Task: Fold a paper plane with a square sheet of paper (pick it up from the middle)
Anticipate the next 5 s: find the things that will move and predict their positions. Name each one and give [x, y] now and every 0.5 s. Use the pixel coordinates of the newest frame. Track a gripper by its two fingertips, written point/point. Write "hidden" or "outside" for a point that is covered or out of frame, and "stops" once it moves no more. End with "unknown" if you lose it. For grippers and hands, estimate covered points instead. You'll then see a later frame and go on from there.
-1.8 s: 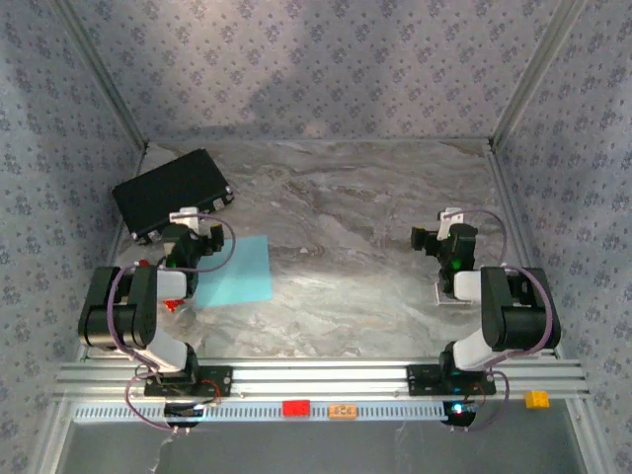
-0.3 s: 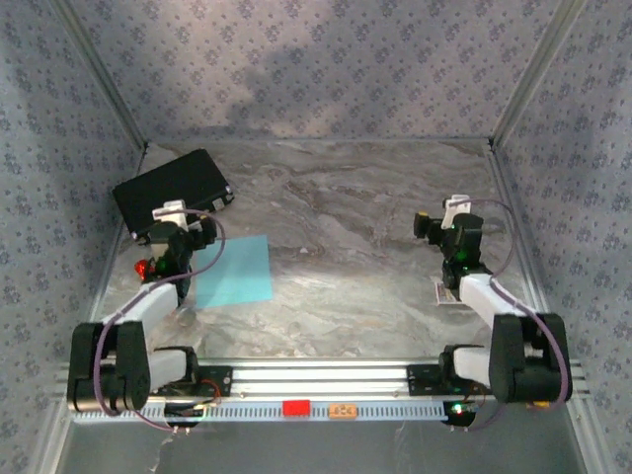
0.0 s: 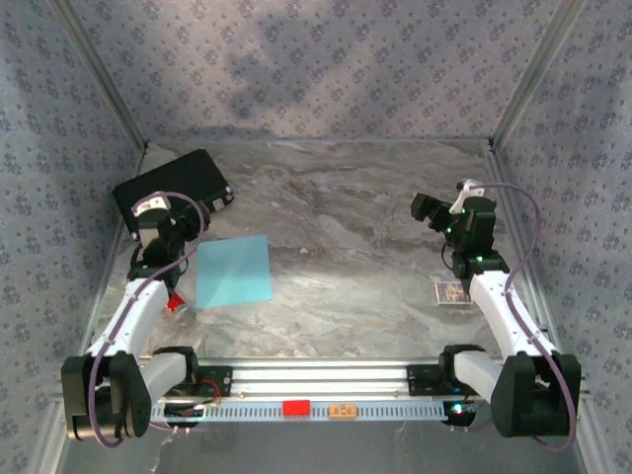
light blue square paper sheet: [233, 272] [233, 272] [247, 268] [271, 267] [293, 269] [299, 269] [312, 271] stops
robot's left gripper: [167, 224]/[197, 208] [219, 261]/[246, 247] [230, 272]/[258, 259] [269, 268]/[299, 261] [287, 260]/[320, 256] [288, 269]/[320, 267] [299, 269]/[333, 269] stops
robot's right gripper: [420, 197]/[451, 206] [371, 227]/[396, 236] [366, 233]/[392, 242] [379, 238]/[406, 250] [381, 240]/[407, 254] [380, 243]/[407, 256] [388, 240]/[415, 254] [386, 244]/[413, 258] stops

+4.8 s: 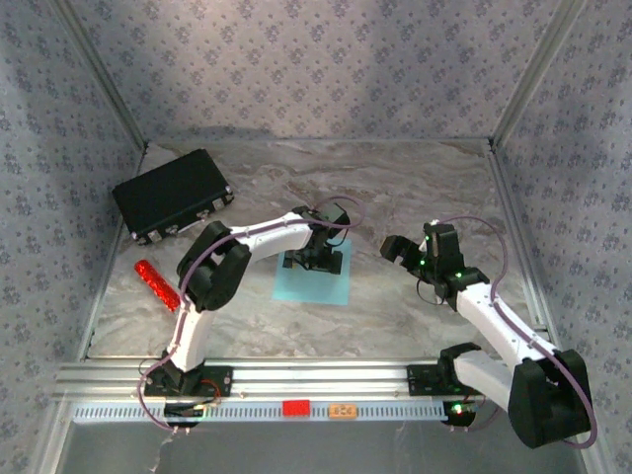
light blue square paper sheet: [312, 271] [312, 271] [312, 271] [312, 270] [313, 270] [314, 270] [321, 264] [337, 252] [346, 260] [343, 266] [339, 268]
robot's left gripper: [296, 267]/[329, 271] [296, 267]/[329, 271] [297, 267]/[330, 272] [299, 267]/[330, 271] [300, 267]/[330, 271] [304, 267]/[327, 271] [307, 264]/[320, 266] [328, 250]/[338, 246] [336, 260]/[345, 254] [330, 268]/[340, 262] [319, 268]/[336, 264]
robot's right gripper: [386, 246]/[413, 261] [386, 247]/[413, 262] [386, 247]/[413, 262] [387, 248]/[414, 263] [388, 247]/[415, 263] [388, 248]/[415, 263] [389, 247]/[416, 263] [395, 239]/[421, 256] [387, 241]/[412, 257] [376, 246]/[400, 260] [373, 246]/[397, 260]

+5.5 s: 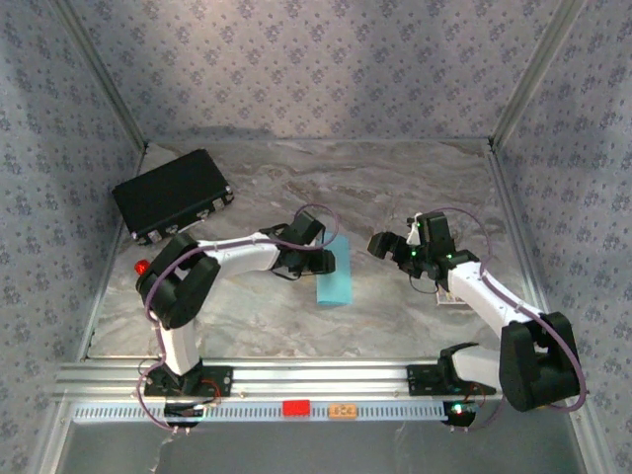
robot's right gripper: [371, 247]/[395, 260] [368, 248]/[392, 262] [362, 252]/[385, 264] [359, 258]/[376, 266] [346, 270]/[350, 272] [346, 277]/[348, 278] [347, 277]/[349, 278] [348, 276]/[349, 277] [349, 276]/[350, 277] [349, 276]/[351, 277] [363, 254]/[367, 256]

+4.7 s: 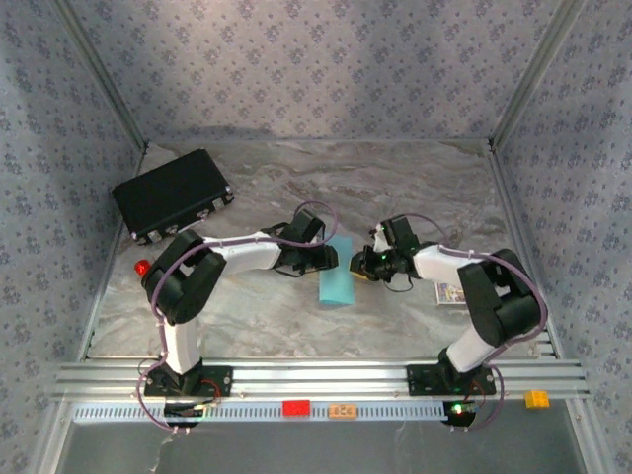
robot's right gripper: [350, 269]/[353, 271] [372, 259]/[376, 262] [373, 260]/[377, 263] [373, 259]/[378, 263] [373, 259]/[379, 263] [373, 260]/[379, 264] [373, 260]/[379, 264] [373, 261]/[378, 264] [372, 261]/[377, 265] [370, 265]/[375, 269] [368, 265]/[374, 269]

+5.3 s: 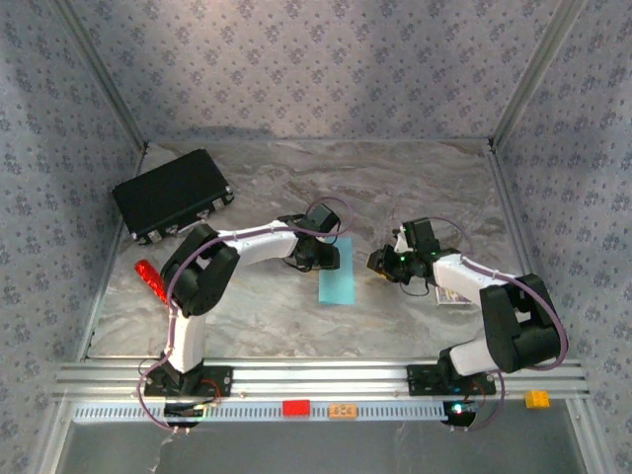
robot's left gripper: [316, 266]/[332, 266] [316, 267]/[332, 266] [316, 266]/[333, 265] [316, 267]/[332, 265] [316, 267]/[332, 265] [316, 267]/[332, 266] [316, 267]/[332, 266] [308, 258]/[325, 255] [336, 260]/[336, 260] [338, 263]/[338, 263] [330, 268]/[330, 268]
robot's right gripper: [368, 266]/[373, 269] [367, 266]/[372, 270] [366, 266]/[372, 270] [364, 265]/[369, 268] [355, 269]/[357, 270] [346, 267]/[346, 267] [345, 269]/[345, 269] [351, 268]/[351, 268] stops

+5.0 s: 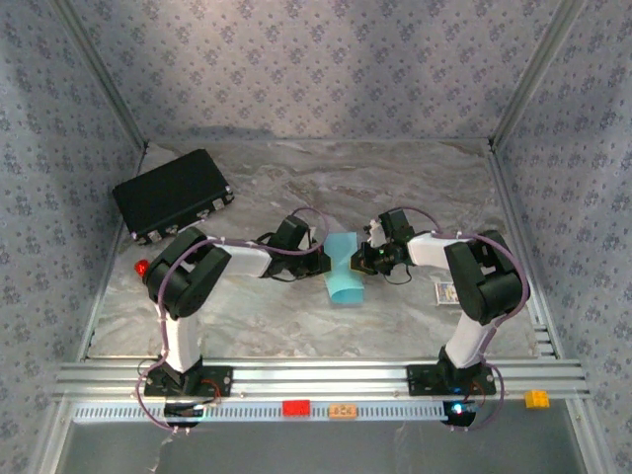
robot's left gripper: [330, 268]/[330, 268] [330, 251]/[330, 251] [329, 257]/[329, 257] [331, 250]/[331, 250] [326, 244]/[326, 244] [320, 233]/[320, 233] [335, 236]/[335, 236] [330, 264]/[331, 263] [332, 259]/[333, 259] [334, 277]/[335, 277] [332, 275]/[333, 274]

